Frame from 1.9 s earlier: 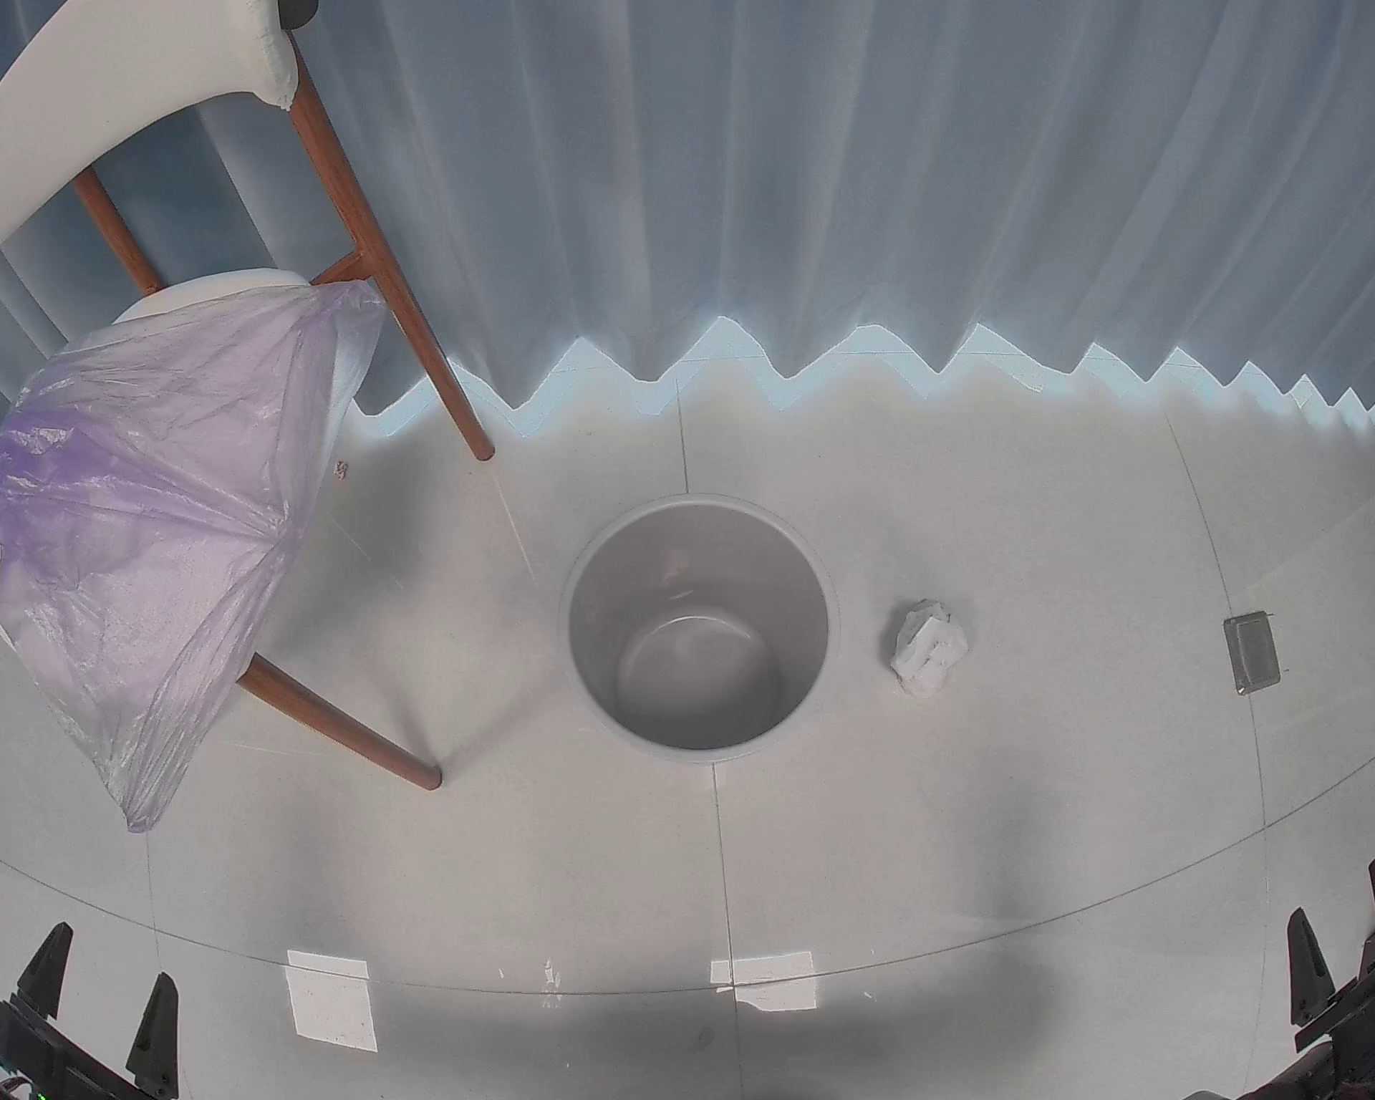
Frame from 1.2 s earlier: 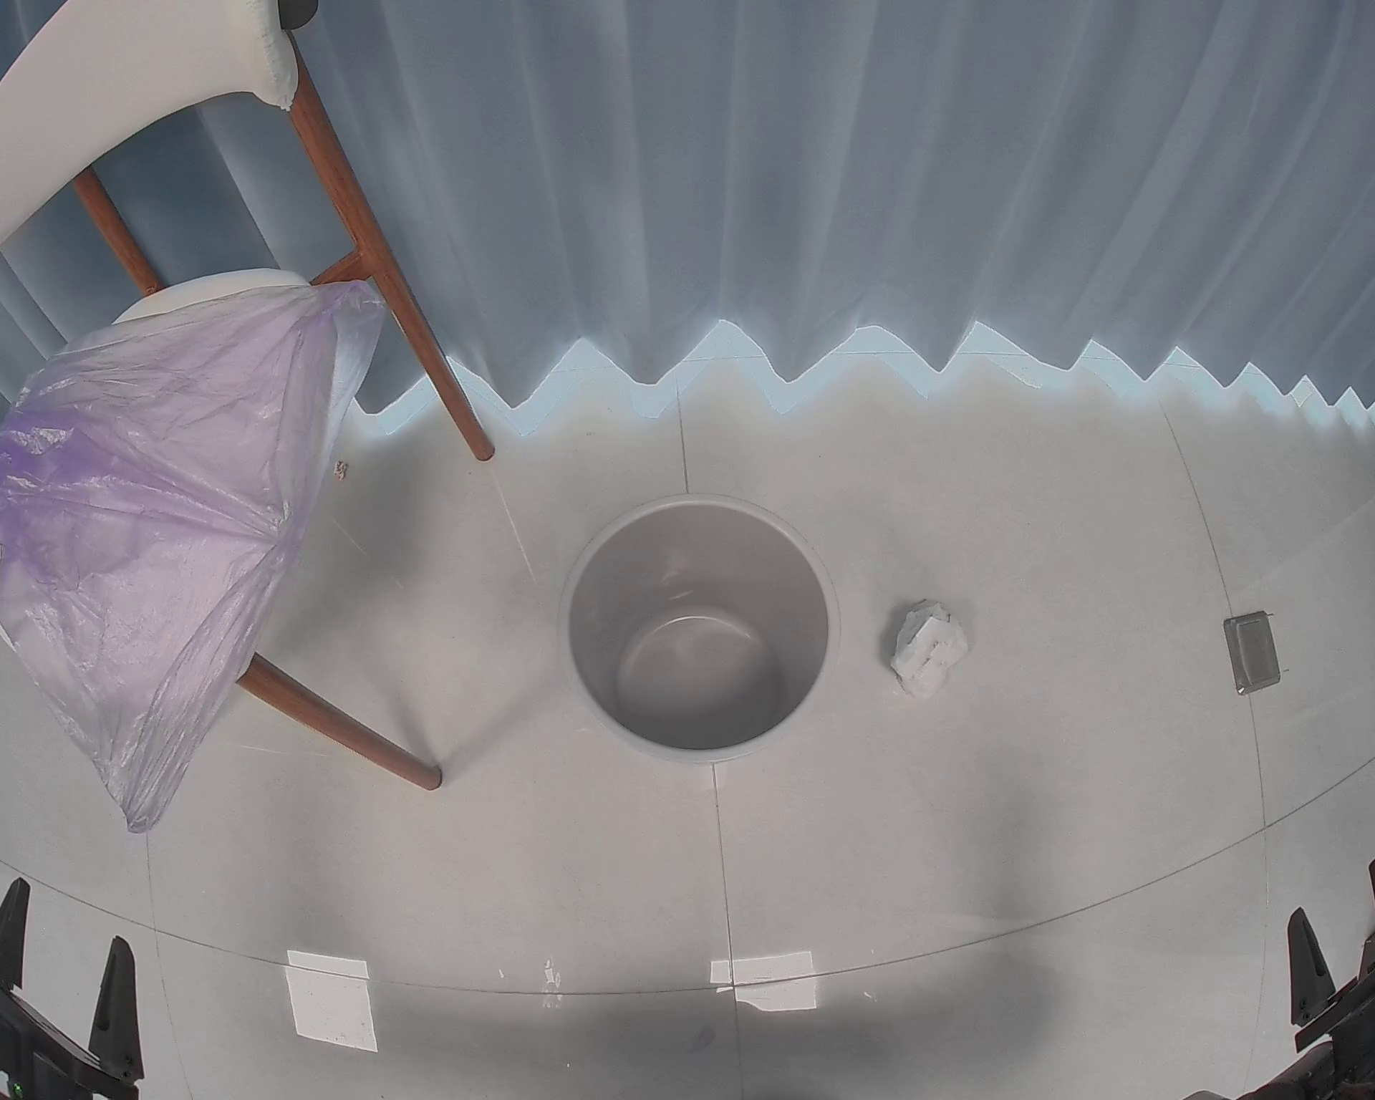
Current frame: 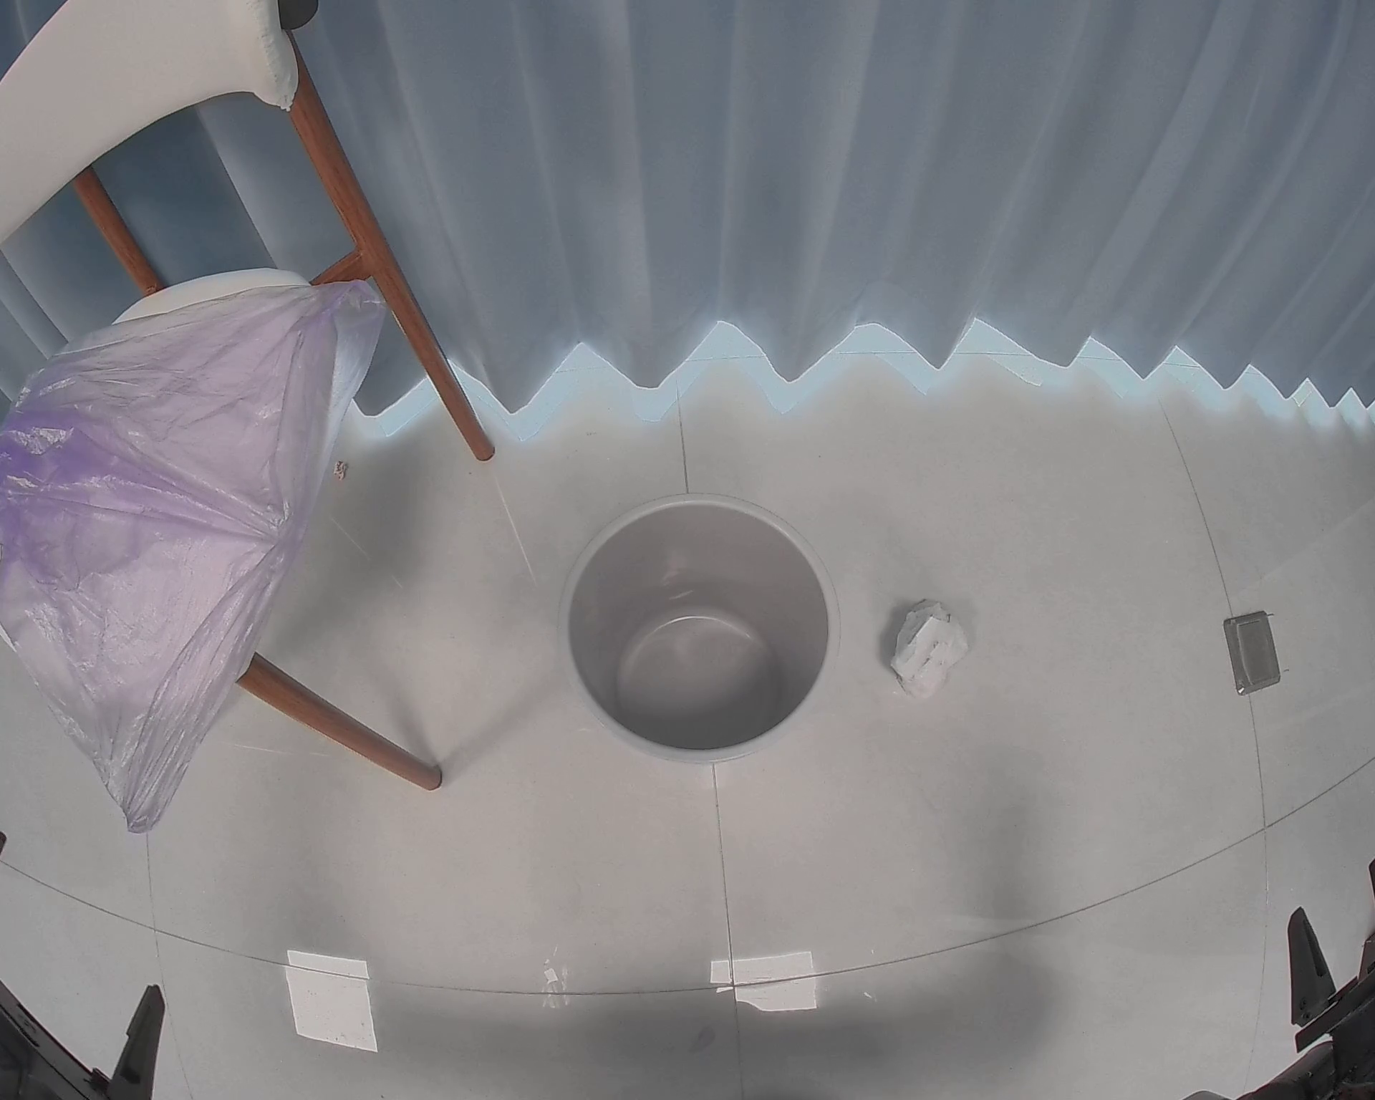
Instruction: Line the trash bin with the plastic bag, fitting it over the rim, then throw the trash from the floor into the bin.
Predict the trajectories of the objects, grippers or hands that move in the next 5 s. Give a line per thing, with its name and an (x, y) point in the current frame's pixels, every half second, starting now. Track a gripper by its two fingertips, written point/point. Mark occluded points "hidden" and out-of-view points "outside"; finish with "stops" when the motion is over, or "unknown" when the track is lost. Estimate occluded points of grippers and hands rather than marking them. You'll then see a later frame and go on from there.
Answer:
purple plastic bag: (168, 516) (168, 516) (168, 516) (168, 516) (168, 516) (168, 516) (168, 516) (168, 513) (168, 509) (176, 510) (218, 527)
robot's left gripper: (3, 837)/(153, 987) (42, 721)/(164, 870) (174, 649)/(284, 826) (247, 584)/(373, 766) (205, 570)/(335, 701) (204, 536)/(317, 645) (246, 497)/(350, 599) (254, 475)/(355, 572) (279, 522)/(296, 538) (280, 499)/(286, 504) (348, 556)/(355, 560)

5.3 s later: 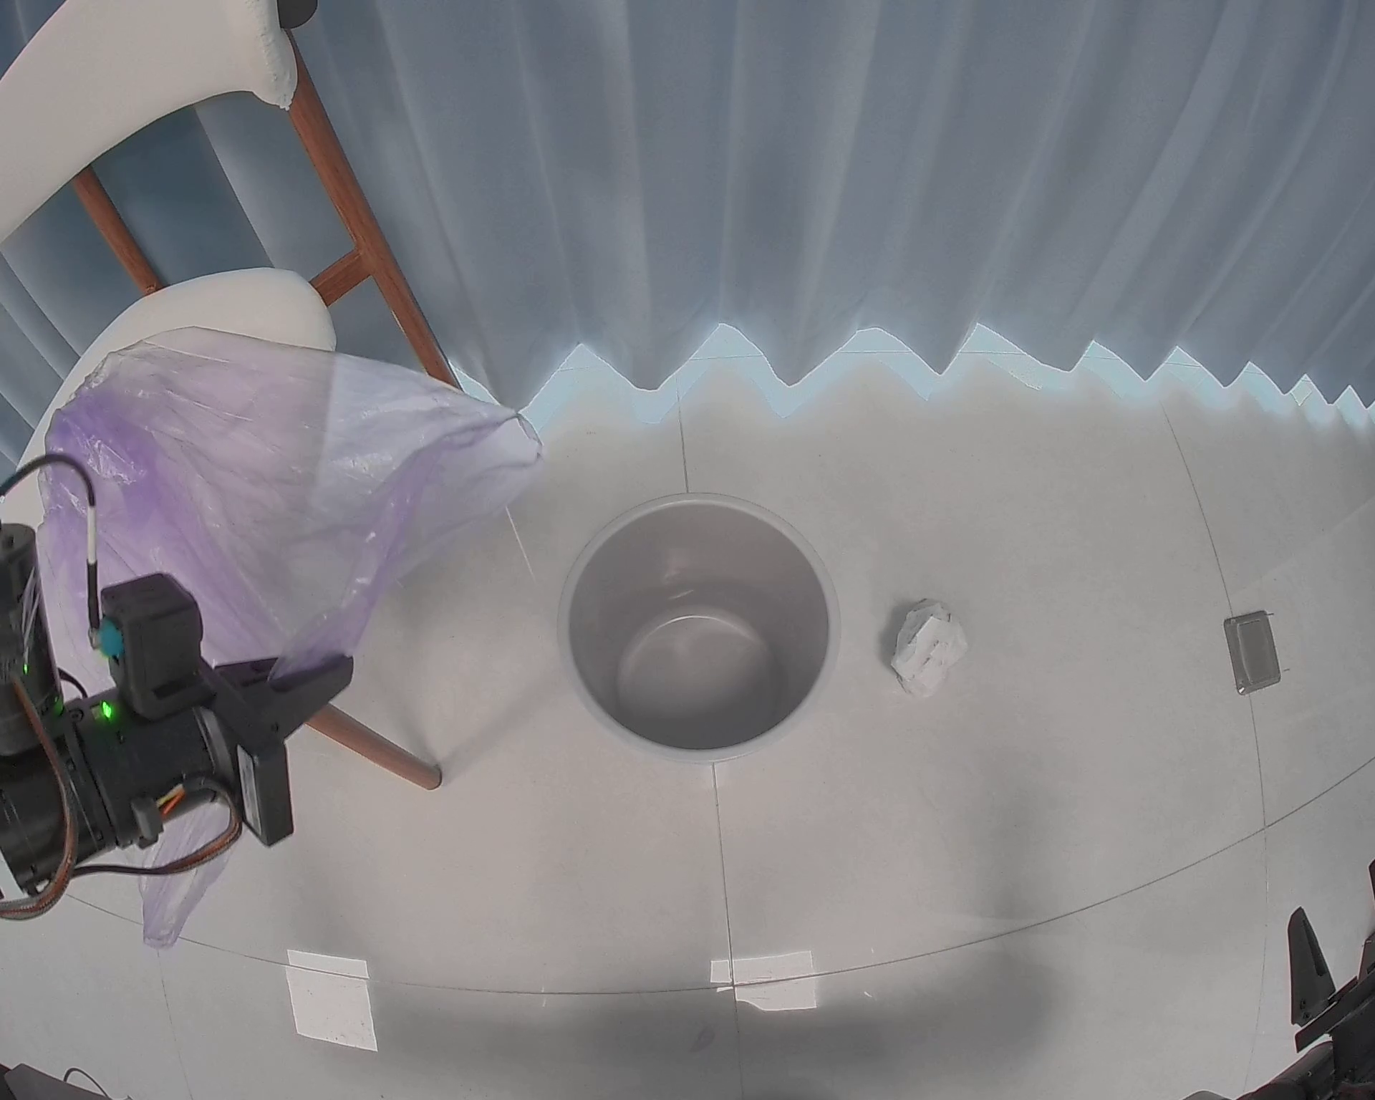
purple plastic bag: (243, 537) (255, 546) (285, 535) (322, 551) (354, 589) (391, 604) (455, 622) (504, 651) (532, 666) (569, 701) (625, 743)
gray trash bin: (698, 627) (698, 627) (698, 627) (698, 627) (698, 627) (698, 627) (698, 627) (698, 627) (698, 630) (700, 669) (702, 729)
robot's left gripper: (343, 664)/(349, 668) (346, 697)/(351, 702) (380, 596)/(386, 601) (439, 697)/(445, 702) (474, 731)/(480, 737) (565, 709)/(571, 716) (680, 686)/(685, 693) (736, 729)/(741, 738) (801, 669)/(806, 679) (818, 682)/(823, 692) (881, 732)/(886, 744)

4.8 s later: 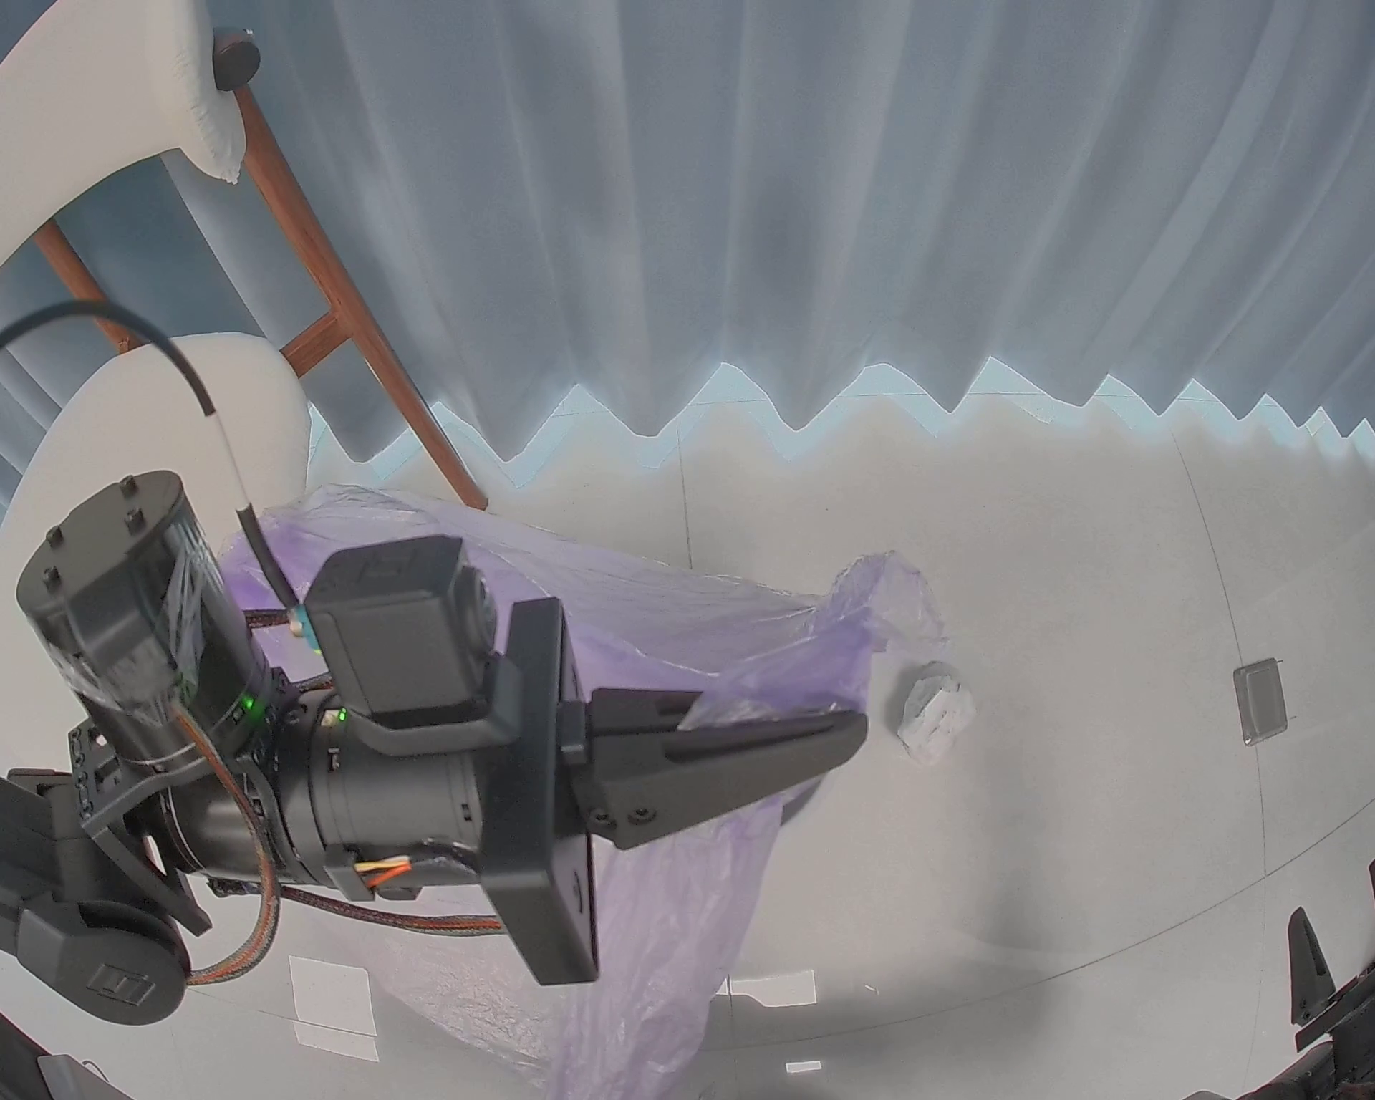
purple plastic bag: (591, 748) (677, 735) (767, 664) (739, 724) (711, 784) (723, 815) (706, 816) (695, 776) (691, 754) (705, 756) (704, 779)
robot's left gripper: (852, 721)/(857, 732) (985, 649)/(992, 660) (888, 582)/(893, 589) (716, 757)/(720, 763) (704, 896)/(707, 907) (723, 896)/(727, 905) (745, 810)/(749, 818) (706, 707)/(711, 713) (708, 707)/(713, 713) (741, 740)/(746, 747) (731, 787)/(736, 792)

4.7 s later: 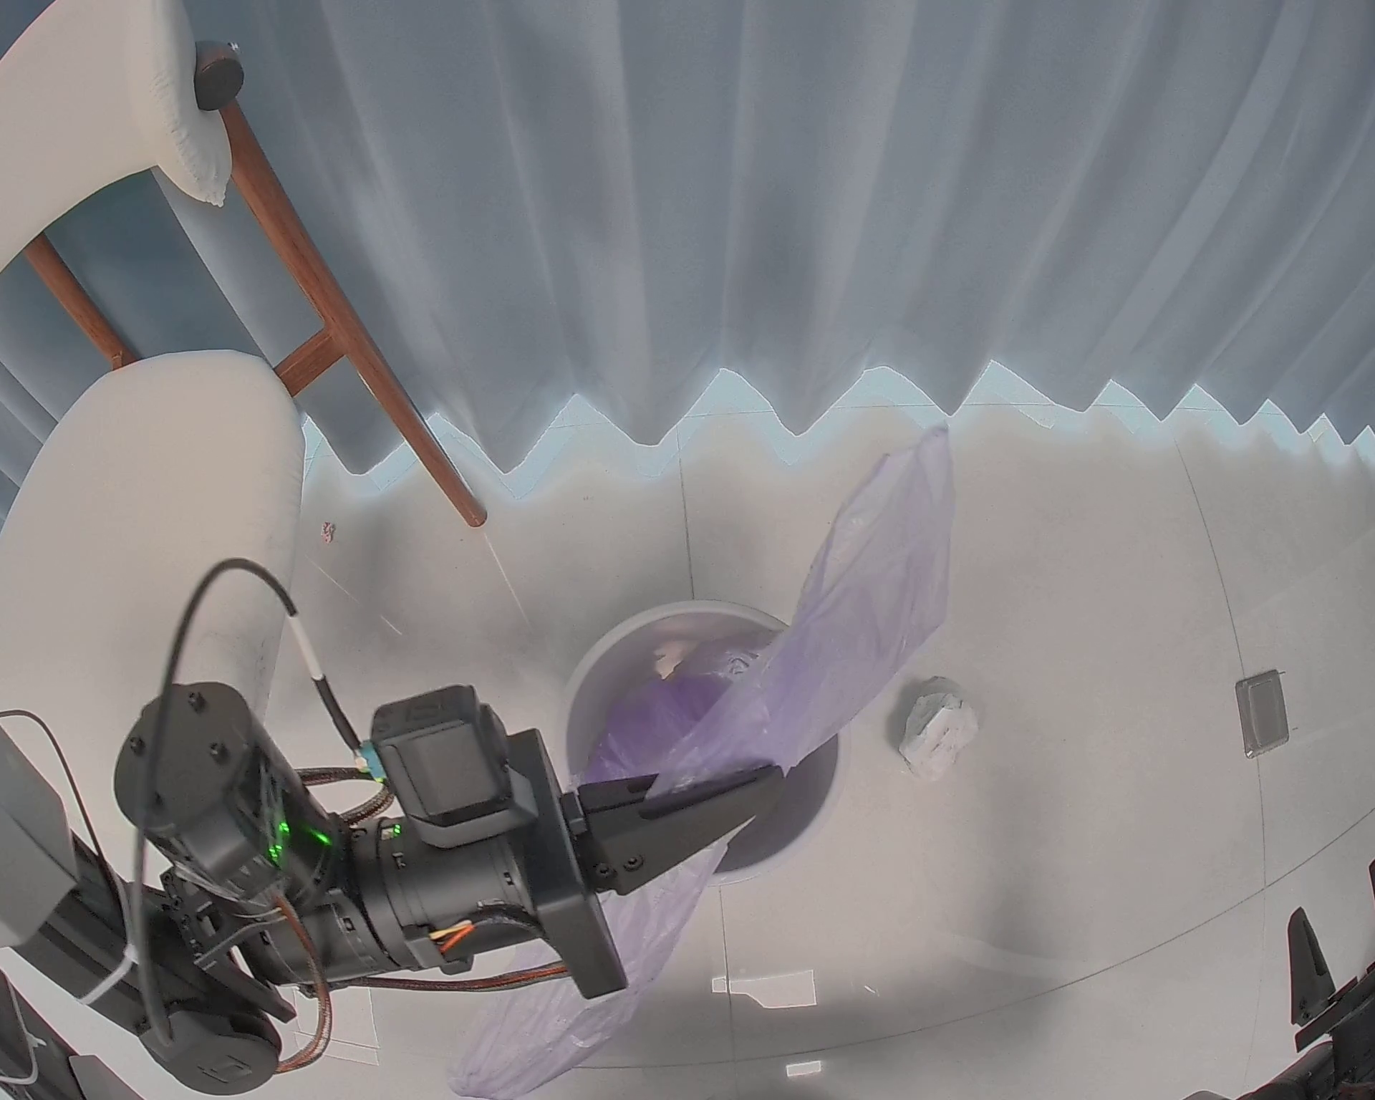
purple plastic bag: (715, 763) (697, 790) (679, 816) (668, 797) (664, 782) (686, 784) (709, 786) (721, 798) (726, 820) (724, 853) (723, 864)
robot's left gripper: (770, 776)/(775, 783) (700, 783)/(705, 788) (654, 778)/(659, 782) (674, 652)/(679, 658) (691, 755)/(695, 763) (703, 839)/(706, 847) (713, 858)/(715, 867) (718, 883)/(720, 892) (757, 971)/(758, 980) (765, 1034)/(765, 1043) (768, 1047)/(768, 1056)
robot's right gripper: (1299, 915)/(1372, 871) (1299, 915)/(1372, 871) (1297, 918)/(1371, 871) (1294, 921)/(1370, 870) (1293, 922)/(1369, 870) (1373, 845)/outside outside (1062, 657)/(1128, 713) (853, 737)/(965, 770) (823, 768)/(944, 781) (810, 775)/(935, 776)

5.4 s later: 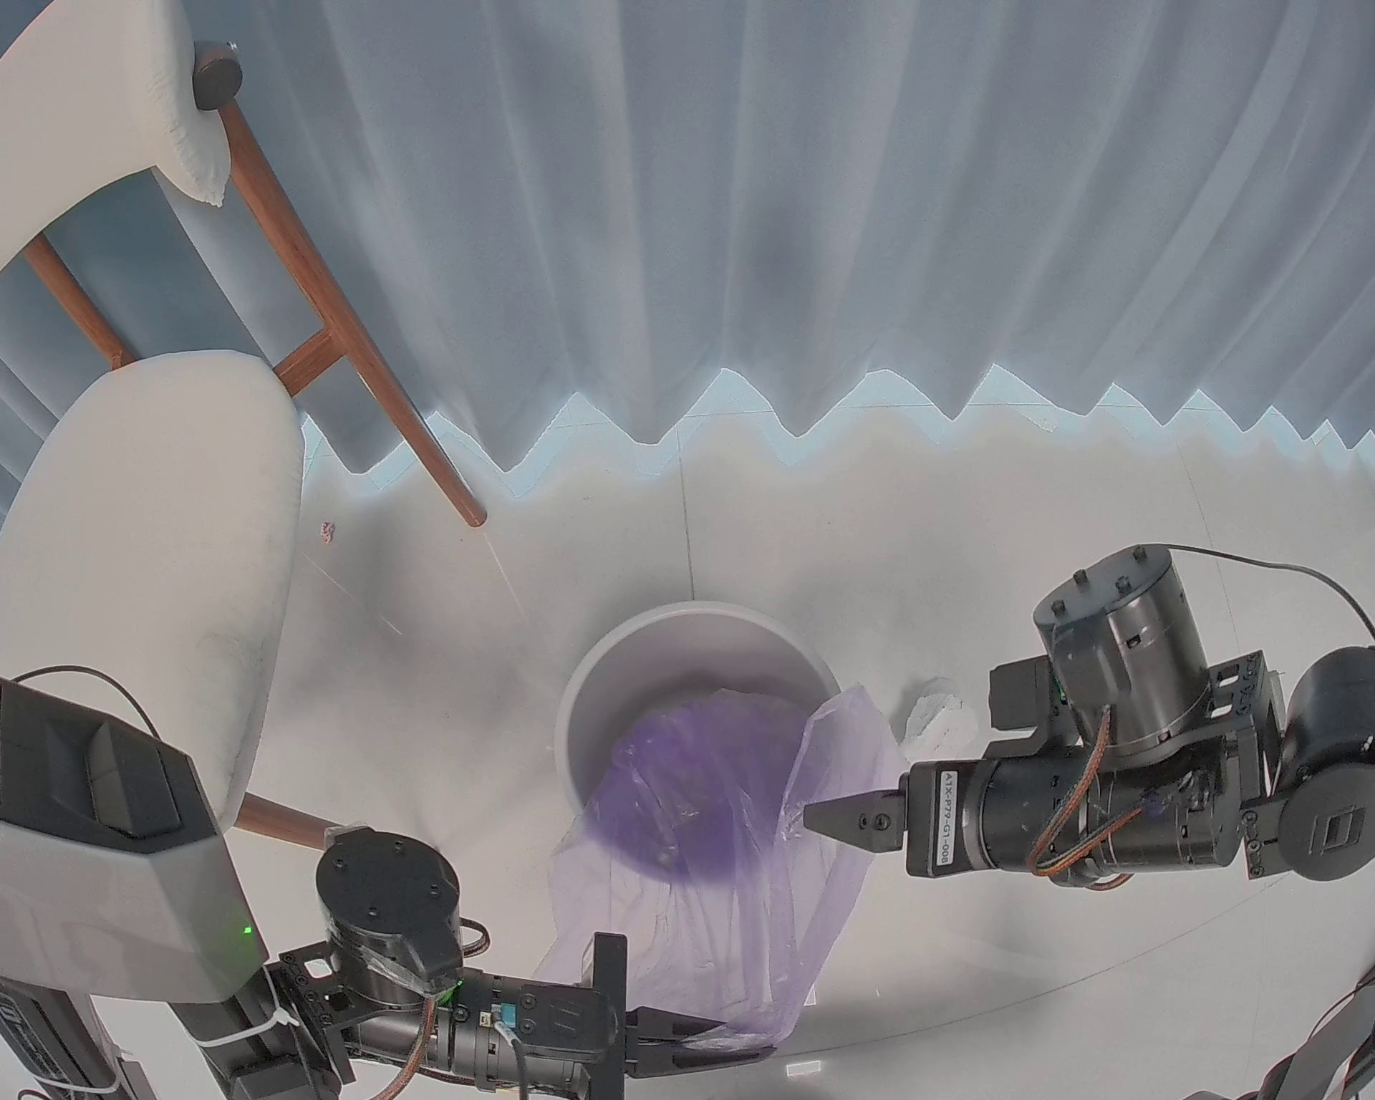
purple plastic bag: (726, 864) (739, 855) (741, 840) (725, 838) (715, 827) (723, 782) (727, 755) (733, 753) (739, 746) (743, 750) (738, 772)
robot's left gripper: (768, 1041)/(768, 1049) (749, 1006)/(750, 1014) (731, 936)/(733, 945) (727, 910)/(729, 919) (744, 858)/(746, 868) (714, 717)/(719, 724) (708, 653)/(735, 678) (611, 656)/(720, 730) (541, 649)/(648, 666) (509, 662)/(614, 667) (535, 726)/(634, 736)
robot's right gripper: (816, 820)/(940, 810) (878, 824)/(997, 817) (906, 815)/(1022, 813) (919, 735)/(1028, 750) (922, 694)/(927, 696) (898, 540)/(902, 545) (912, 508)/(915, 512) (914, 528)/(917, 532) (935, 510)/(937, 514) (938, 510)/(940, 514) (913, 541)/(915, 544)

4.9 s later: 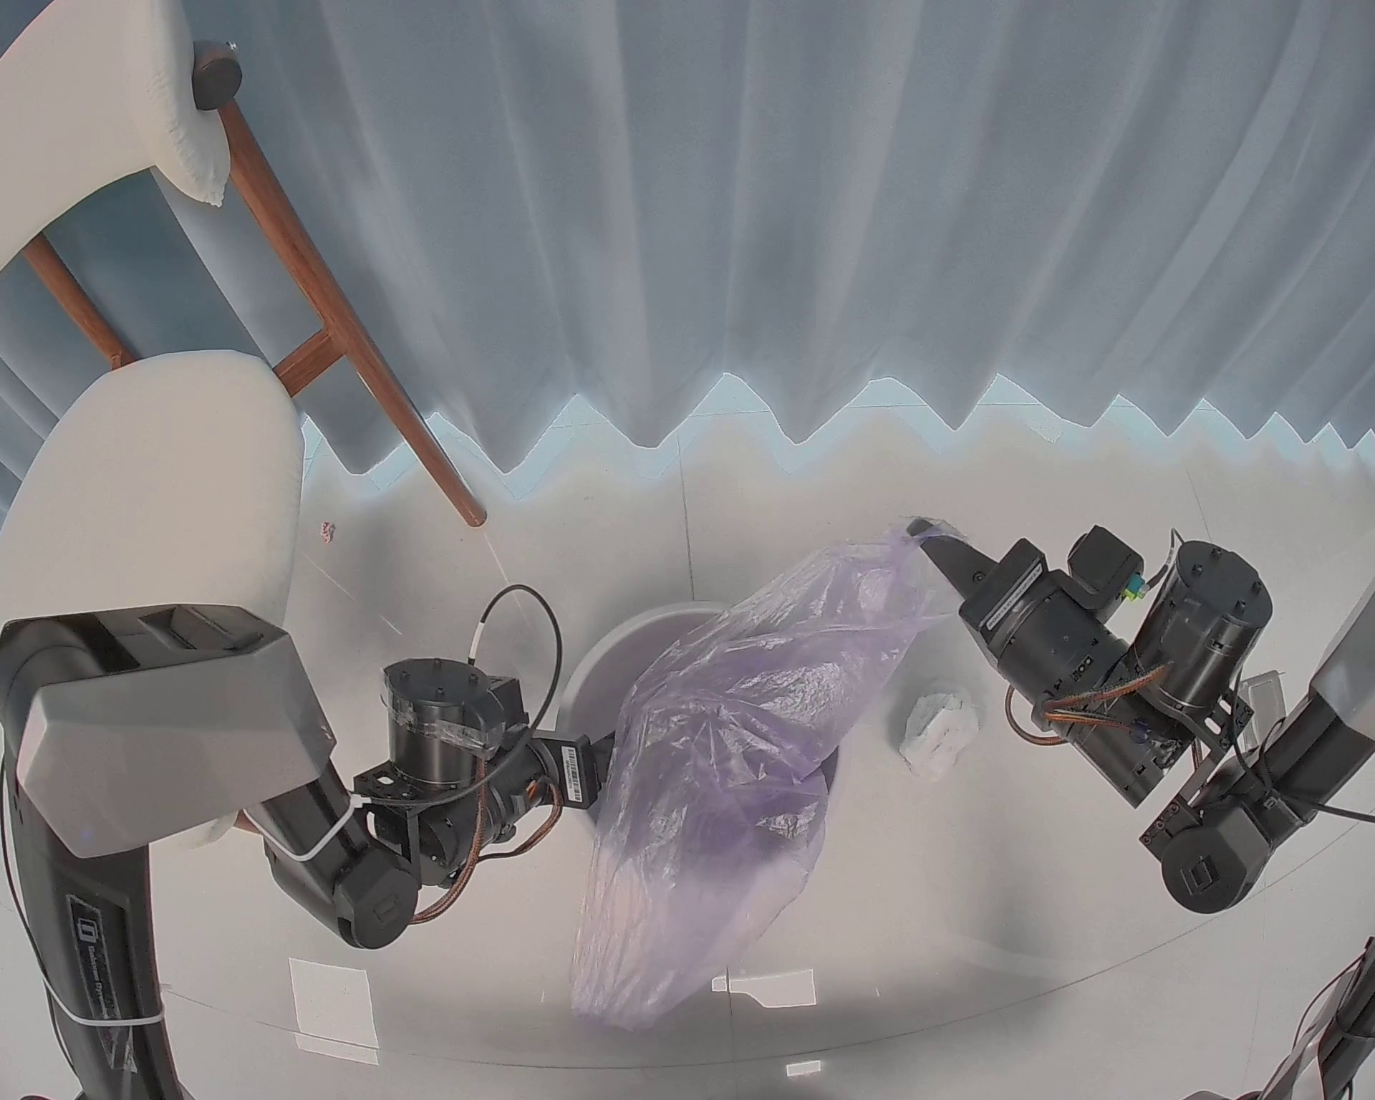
purple plastic bag: (743, 763) (717, 810) (693, 874) (684, 916) (685, 925) (683, 922) (678, 874) (675, 826) (677, 813) (700, 798) (750, 804)
gray trash bin: (700, 743) (713, 794) (711, 880) (682, 929) (661, 932) (657, 929) (654, 868) (651, 801) stops
robot's left gripper: (530, 719)/(632, 728) (588, 758)/(600, 760) (594, 819)/(607, 823) (566, 865)/(603, 879) (532, 826)/(639, 867) (506, 683)/(640, 728) (487, 526)/(631, 550) (481, 415)/(576, 345) (504, 418)/(518, 306) (505, 554)/(567, 499) (480, 693)/(545, 679)
robot's right gripper: (918, 536)/(920, 539) (888, 595)/(891, 598) (879, 661)/(882, 663) (865, 702)/(868, 704) (863, 707)/(866, 709) (861, 703)/(865, 705) (849, 700)/(852, 702) (846, 693)/(849, 695) (842, 643)/(846, 644) (876, 587)/(878, 589) (906, 597)/(907, 599)

